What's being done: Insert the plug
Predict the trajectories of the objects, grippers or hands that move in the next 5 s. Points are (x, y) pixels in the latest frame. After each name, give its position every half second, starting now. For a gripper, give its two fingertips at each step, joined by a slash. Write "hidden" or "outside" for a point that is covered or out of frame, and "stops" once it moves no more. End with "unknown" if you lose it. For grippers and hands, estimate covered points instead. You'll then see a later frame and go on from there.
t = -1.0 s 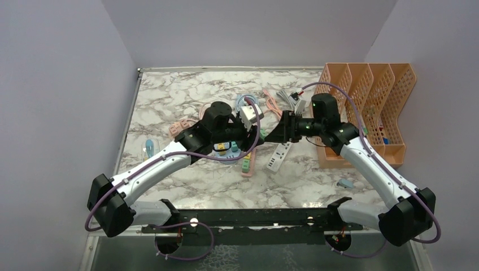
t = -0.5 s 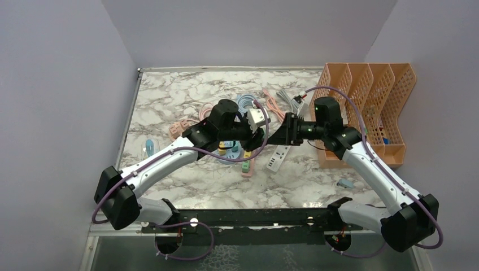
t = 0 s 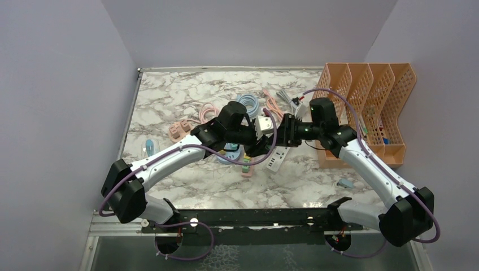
robot's left gripper: (269, 142)/(271, 151) (266, 135)/(271, 152) (238, 120)/(257, 131) (224, 121)/(245, 128) stops
robot's right gripper: (267, 142)/(272, 143) (270, 142)/(274, 144) (292, 138)/(297, 140) (293, 136)/(299, 139) (290, 139)/(295, 142) (287, 138)/(292, 140) (289, 140)/(295, 142) (291, 140)/(297, 143) (291, 141)/(296, 144) stops

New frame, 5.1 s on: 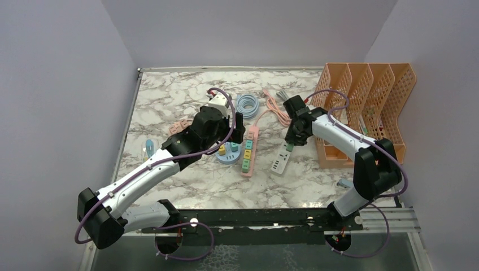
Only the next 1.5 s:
green plug: (290, 147) (285, 144) (280, 141) (277, 139)
white power strip: (283, 157) (278, 155) (272, 153) (269, 151)
robot's left gripper: (222, 123)/(244, 128) (220, 128)/(243, 133) (207, 127)/(231, 131) (179, 126)/(205, 127)
robot's right gripper: (288, 143)/(293, 145) (273, 136)/(279, 137) (273, 126)/(289, 129) (312, 132)/(333, 137)

